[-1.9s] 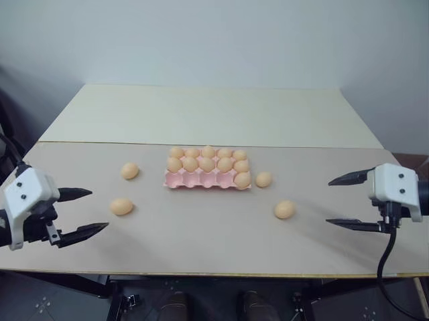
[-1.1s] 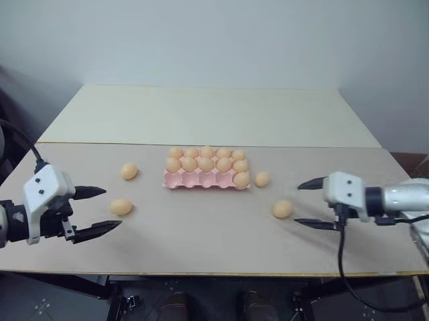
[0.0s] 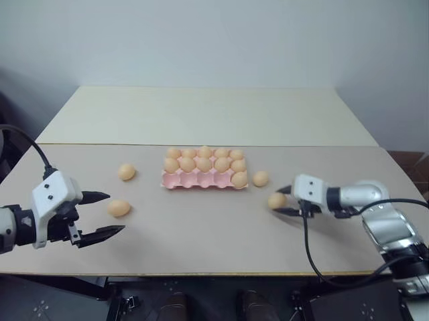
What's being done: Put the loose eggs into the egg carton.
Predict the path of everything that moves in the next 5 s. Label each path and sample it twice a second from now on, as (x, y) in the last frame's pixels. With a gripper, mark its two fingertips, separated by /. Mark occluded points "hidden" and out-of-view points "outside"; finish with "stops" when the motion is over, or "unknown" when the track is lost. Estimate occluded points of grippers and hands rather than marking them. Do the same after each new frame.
brown egg: (278, 201) (225, 168) (222, 172) (219, 177) (219, 178) stops
brown egg: (261, 179) (261, 179) (259, 178) (257, 178) (257, 178) (257, 178) (256, 177) (252, 174) (223, 170) (196, 176) (199, 177)
right gripper: (276, 191)/(272, 210) (225, 159)/(221, 177) (260, 165)/(256, 188) (296, 170)/(291, 198) (299, 169)/(293, 199) (278, 165)/(273, 192) (264, 168)/(259, 187) (252, 166)/(247, 182) (222, 158)/(220, 179) (196, 152)/(196, 182) (217, 160)/(216, 190)

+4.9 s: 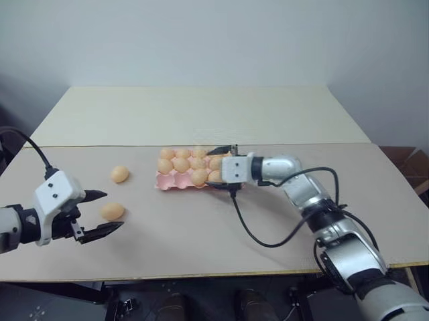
brown egg: (113, 211) (113, 211) (119, 207) (119, 207) (120, 208) (159, 178) (180, 172) (184, 175) (185, 178) stops
brown egg: (119, 174) (119, 174) (127, 171) (127, 171) (127, 171) hidden (128, 171) (126, 172) (125, 172) (128, 171) (129, 171)
left gripper: (108, 194)/(124, 222) (82, 215)/(101, 241) (80, 208)/(105, 225) (111, 197)/(131, 213) (118, 199)/(135, 211) (158, 169)/(173, 181) (179, 163)/(193, 177) (149, 171)/(166, 187) (103, 186)/(125, 203) (93, 170)/(120, 182) (98, 160)/(125, 168)
right gripper: (206, 154)/(204, 183) (262, 183)/(262, 215) (258, 195)/(256, 228) (256, 193)/(253, 226) (256, 193)/(252, 227) (256, 191)/(250, 224) (256, 188)/(248, 220) (256, 186)/(248, 218) (253, 187)/(245, 219) (248, 186)/(241, 218) (246, 187)/(239, 220)

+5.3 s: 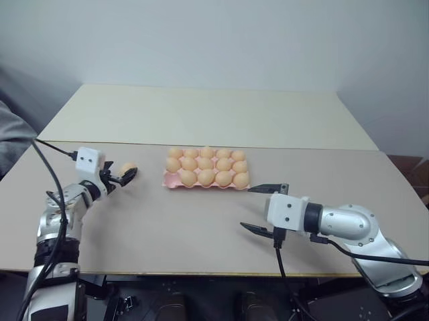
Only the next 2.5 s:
brown egg: (129, 171) (129, 171) (142, 174) (166, 176) (171, 179) (172, 179)
left gripper: (114, 161)/(137, 168) (125, 165)/(145, 171) (141, 167)/(155, 173) (166, 167)/(180, 177) (160, 169)/(175, 184) (104, 199)/(120, 222)
right gripper: (247, 191)/(240, 223) (250, 187)/(242, 218) (252, 186)/(243, 217) (253, 184)/(243, 215) (259, 186)/(249, 217) (285, 185)/(276, 220)

